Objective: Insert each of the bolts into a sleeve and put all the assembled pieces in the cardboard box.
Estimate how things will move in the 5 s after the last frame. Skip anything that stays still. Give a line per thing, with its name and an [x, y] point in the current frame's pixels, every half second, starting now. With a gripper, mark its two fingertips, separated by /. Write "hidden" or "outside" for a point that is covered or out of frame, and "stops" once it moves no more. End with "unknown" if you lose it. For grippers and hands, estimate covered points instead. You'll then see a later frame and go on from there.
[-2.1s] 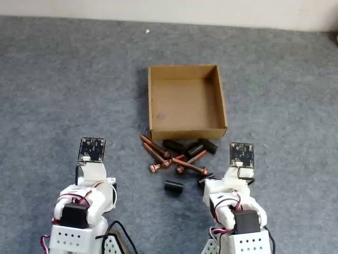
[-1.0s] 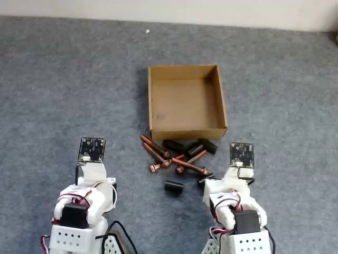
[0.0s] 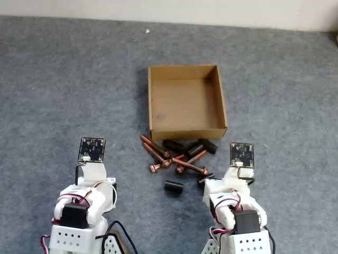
left gripper: [99, 175]/[107, 175] [99, 175]/[107, 175] [99, 175]/[107, 175] [99, 175]/[107, 175] [99, 175]/[107, 175] [99, 175]/[107, 175] [99, 175]/[107, 175] [99, 175]/[107, 175] [101, 170]/[109, 170] [106, 157]/[114, 160] [112, 140]/[116, 144]
right gripper: [224, 179]/[231, 179] [223, 177]/[236, 177] [215, 169]/[228, 165] [206, 160]/[220, 153] [202, 153]/[215, 145] [204, 150]/[214, 143] [210, 148]/[219, 143] [226, 152]/[236, 150] [239, 155]/[249, 155] [245, 152]/[255, 153] [251, 152]/[261, 154]

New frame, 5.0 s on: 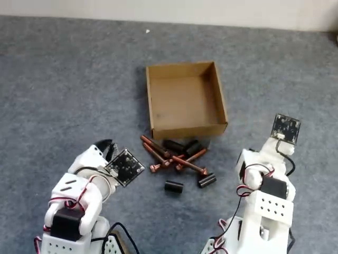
black sleeve: hidden hidden hidden hidden hidden hidden hidden hidden hidden [216, 142] [171, 144]
copper bolt: [190, 165] [190, 165] hidden hidden hidden hidden hidden hidden hidden hidden [88, 114]
left gripper: [111, 140]/[116, 144] [137, 141]/[140, 151] [169, 149]/[169, 161] [188, 158]/[187, 169] [178, 157]/[178, 163] [138, 151]/[140, 156] [102, 161]/[105, 166] [103, 169]/[107, 173] [103, 163]/[107, 167] [97, 140]/[103, 142] [82, 116]/[92, 113]
right gripper: [251, 152]/[260, 155] [260, 154]/[270, 157] [271, 157]/[279, 162] [275, 159]/[283, 164] [274, 158]/[283, 164] [269, 156]/[278, 161] [260, 152]/[270, 156] [259, 152]/[269, 156] [250, 150]/[260, 153] [211, 142]/[221, 140] [165, 146]/[175, 140]

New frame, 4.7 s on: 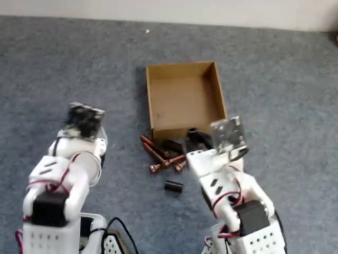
black sleeve: [193, 135] [151, 151] [142, 160] [141, 160] [143, 162] [145, 163] [148, 162] [158, 156] [175, 145] [190, 133] [200, 118]
copper bolt: hidden [88, 114] [126, 126] [132, 138] [133, 140] [135, 142] [140, 148] [153, 150] [173, 143] [191, 135] [200, 121]
left gripper: [93, 127]/[101, 129] [73, 106]/[83, 100] [115, 117]/[126, 113] [122, 128]/[133, 125] [124, 130]/[134, 127] [125, 132]/[135, 130] [129, 138]/[140, 137] [121, 144]/[132, 143] [90, 146]/[102, 144] [66, 147]/[77, 145] [65, 148]/[76, 146]
right gripper: [187, 137]/[198, 133] [146, 155]/[155, 147] [136, 163]/[145, 155] [135, 164]/[145, 155] [137, 164]/[146, 155] [139, 165]/[148, 156] [142, 165]/[151, 156] [152, 160]/[161, 151] [169, 147]/[179, 141] [184, 134]/[195, 130] [194, 118]/[205, 116]

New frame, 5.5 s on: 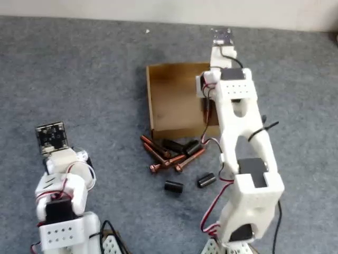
left gripper: [64, 149]/[74, 147] [64, 149]/[74, 147] [64, 149]/[74, 147] [64, 149]/[74, 147] [64, 149]/[74, 147] [67, 149]/[77, 147] [91, 150]/[101, 151] [118, 150]/[126, 156] [138, 150]/[142, 159] [157, 150]/[158, 161] [155, 147]/[156, 156]
right gripper: [204, 102]/[215, 102] [203, 122]/[215, 121] [201, 142]/[215, 141] [198, 177]/[214, 175] [198, 182]/[213, 179] [210, 168]/[221, 168] [233, 157]/[242, 160] [245, 155]/[254, 160] [249, 155]/[257, 160] [253, 155]/[261, 161] [253, 155]/[261, 161]

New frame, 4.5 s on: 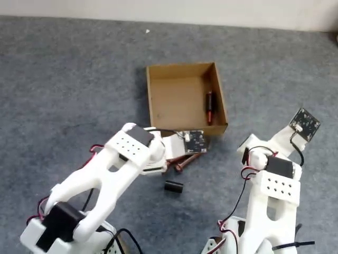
black sleeve: hidden hidden hidden hidden [178, 131] [163, 137] [158, 139] [160, 140] [161, 141] hidden hidden
copper bolt: hidden hidden hidden hidden [130, 110] [130, 101] [151, 107] [154, 108] [158, 111] [159, 117] [165, 126]
left gripper: [157, 150]/[158, 161] [155, 147]/[156, 156] [152, 144]/[154, 151] [139, 129]/[145, 134] [128, 108]/[137, 111] [125, 91]/[136, 92] [146, 96]/[156, 98] [150, 98]/[161, 100] [154, 100]/[165, 103] [156, 106]/[166, 109] [147, 115]/[160, 117]
right gripper: [253, 155]/[261, 161] [253, 155]/[261, 161] [253, 155]/[261, 161] [232, 145]/[242, 148] [191, 136]/[202, 134] [156, 140]/[168, 133] [153, 143]/[163, 134] [154, 143]/[165, 134] [156, 143]/[166, 134] [157, 143]/[168, 135] [161, 144]/[173, 136]

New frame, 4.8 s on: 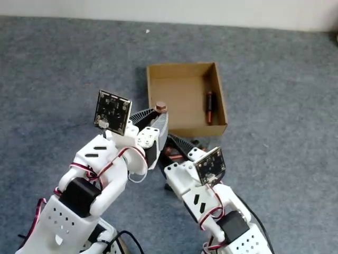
black sleeve: hidden hidden [186, 148] [191, 130] hidden [198, 107] [184, 109] [172, 114] [167, 119] stops
copper bolt: [161, 121] [172, 134] [184, 147] [192, 131] [204, 113] [200, 110] [185, 113] [174, 117] [169, 121] stops
left gripper: [157, 110]/[167, 112] [131, 122]/[148, 124] [106, 135]/[128, 136] [95, 141]/[99, 142] [92, 140]/[96, 140] [92, 139]/[96, 140] [92, 139]/[96, 140] [92, 139]/[96, 140] [87, 140]/[91, 140] [79, 140]/[83, 140] [79, 140]/[83, 140]
right gripper: [157, 143]/[168, 135] [167, 146]/[179, 139] [177, 149]/[190, 143] [185, 131]/[196, 126] [198, 109]/[209, 108] [197, 106]/[213, 105] [193, 101]/[209, 98] [183, 139]/[198, 134] [169, 180]/[183, 172] [168, 190]/[180, 180] [169, 190]/[179, 182]

